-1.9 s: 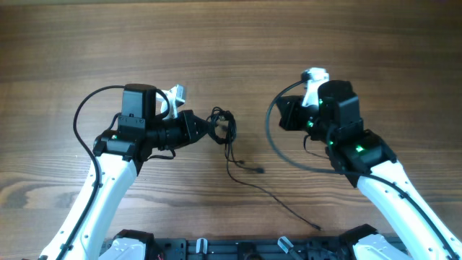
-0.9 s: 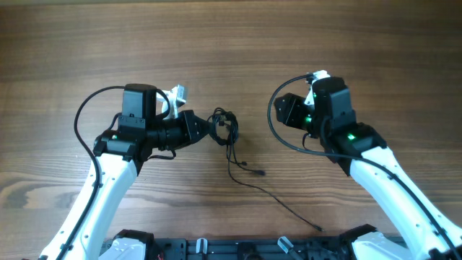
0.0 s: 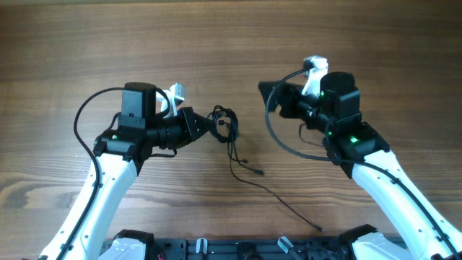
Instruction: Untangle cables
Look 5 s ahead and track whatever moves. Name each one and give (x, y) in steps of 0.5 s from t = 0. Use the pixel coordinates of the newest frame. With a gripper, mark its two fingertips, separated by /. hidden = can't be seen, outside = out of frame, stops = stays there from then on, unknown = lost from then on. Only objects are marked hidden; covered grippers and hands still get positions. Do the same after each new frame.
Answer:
tangled black cable bundle: (231, 139) (231, 140) (232, 139) (233, 138) (234, 137) (223, 132) (211, 133) (206, 137) stops
robot's left gripper: (212, 124)/(212, 124) (212, 125)/(212, 125) (216, 124)/(216, 124) (220, 126)/(220, 126) (219, 121)/(219, 121) (198, 112)/(199, 112) (193, 123)/(193, 123) (187, 124)/(187, 124) (182, 123)/(182, 123) (185, 142)/(186, 142) (186, 129)/(186, 129)
robot's right gripper: (260, 89)/(282, 92) (246, 115)/(262, 109) (224, 122)/(236, 112) (244, 105)/(244, 104) (239, 121)/(270, 117) (241, 120)/(273, 119) (241, 120)/(273, 120) (241, 120)/(273, 120) (241, 120)/(273, 120) (241, 120)/(273, 120) (241, 116)/(267, 133)

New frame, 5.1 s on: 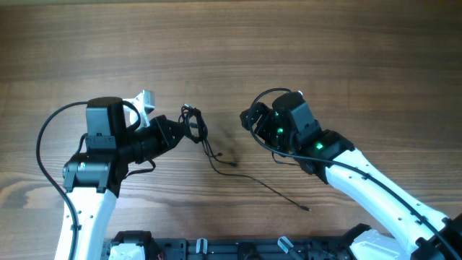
tangled black cable bundle: (205, 140) (209, 140) (209, 137) (210, 134) (214, 135) (221, 137) (218, 137) (213, 132) (208, 125) (215, 118) (227, 117)
robot's left gripper: (186, 127)/(186, 127) (189, 127)/(189, 127) (189, 126)/(189, 126) (189, 120)/(189, 120) (192, 122)/(192, 122) (203, 128)/(203, 128) (198, 124)/(198, 124) (186, 108)/(186, 108) (189, 109)/(189, 109) (190, 112)/(190, 112) (217, 118)/(217, 118)
robot's right gripper: (242, 115)/(266, 134) (235, 110)/(257, 129) (232, 113)/(253, 133) (232, 113)/(253, 133) (232, 113)/(253, 133) (231, 112)/(253, 132) (252, 102)/(274, 121) (229, 129)/(250, 119) (205, 139)/(213, 130) (223, 130)/(223, 130) (221, 130)/(221, 130)

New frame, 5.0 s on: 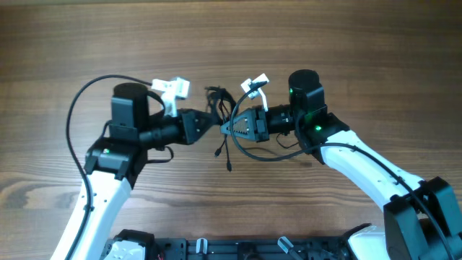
tangled black cable bundle: (227, 117) (228, 118) (231, 119) (235, 121) (234, 119) (219, 114) (221, 116) (221, 116) (225, 120) (255, 144) (246, 154)
robot's left gripper: (217, 118)/(217, 118) (223, 123)/(223, 123) (229, 130)/(229, 130) (242, 124)/(242, 124) (247, 126)/(247, 126) (210, 117)/(210, 117) (213, 115)/(213, 115) (213, 115)/(213, 115) (216, 118)/(217, 118) (242, 140)/(242, 140) (223, 122)/(249, 124)
robot's right gripper: (221, 130)/(221, 130) (225, 126)/(225, 126) (234, 110)/(234, 110) (232, 101)/(232, 102) (230, 98)/(243, 108) (240, 110)/(260, 127) (250, 109)/(272, 127) stops

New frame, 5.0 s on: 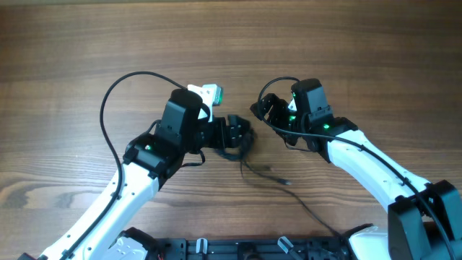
tangled black cable bundle: (246, 154) (241, 153) (237, 152) (234, 149) (235, 144) stops
robot's left gripper: (223, 122)/(249, 124) (194, 137)/(217, 127) (202, 143)/(212, 143) (210, 137)/(211, 137) (209, 137)/(209, 137) (208, 126)/(209, 126) (206, 133)/(210, 130) (199, 139)/(213, 130) (180, 141)/(209, 122) (181, 146)/(210, 129) (192, 155)/(216, 130)
robot's right gripper: (252, 108)/(274, 126) (252, 108)/(274, 126) (252, 108)/(274, 126) (252, 108)/(274, 126) (252, 108)/(274, 126) (252, 108)/(274, 126) (252, 108)/(274, 126) (252, 108)/(274, 126) (252, 108)/(274, 126) (254, 103)/(271, 128) (253, 78)/(272, 97)

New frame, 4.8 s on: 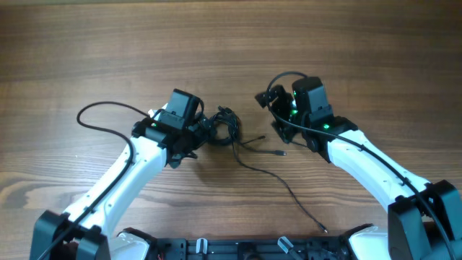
tangled black cable bundle: (236, 142) (236, 142) (236, 142) (235, 143) (234, 144) (225, 154) (219, 142) (214, 132) (209, 127) (206, 126) (204, 125)
robot's left gripper: (183, 152)/(209, 130) (202, 153)/(225, 129) (206, 161)/(219, 139) (200, 157)/(211, 137) (208, 149)/(218, 131) (198, 153)/(198, 152) (195, 126)/(196, 126) (190, 122)/(190, 122) (188, 127)/(188, 125) (180, 124)/(180, 123) (185, 125)/(185, 125)
robot's right gripper: (256, 94)/(272, 119) (258, 60)/(279, 75) (255, 78)/(280, 89) (256, 85)/(281, 97) (258, 95)/(283, 108) (259, 101)/(285, 115) (254, 102)/(279, 114) (241, 114)/(262, 114) (208, 127)/(233, 108) (199, 141)/(225, 116) (195, 143)/(220, 116)

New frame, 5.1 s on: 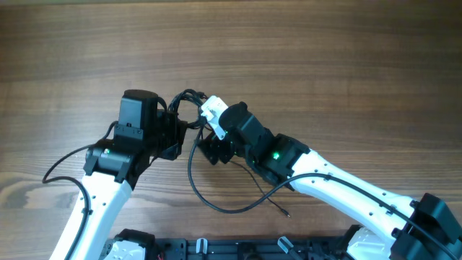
tangled black cable bundle: (204, 125) (204, 124) (203, 123) (204, 122) (206, 122) (212, 127) (223, 127) (238, 119) (239, 114) (234, 109) (235, 115)
robot's left gripper: (185, 125)/(185, 125) (182, 121)/(182, 120) (182, 118)/(182, 118) (189, 121)/(189, 120) (195, 123)/(195, 122) (191, 123)/(191, 123) (197, 112)/(197, 112) (220, 109)/(220, 109) (231, 111)/(232, 111) (236, 121)/(236, 121) (217, 116)/(217, 116)
robot's right gripper: (198, 140)/(220, 117) (209, 149)/(209, 149) (198, 158)/(216, 142) (196, 147)/(209, 136) (208, 138)/(218, 132) (218, 154)/(218, 153) (219, 151)/(219, 151) (234, 126)/(235, 126) (231, 121)/(231, 121) (243, 106)/(243, 106) (242, 119)/(242, 119)

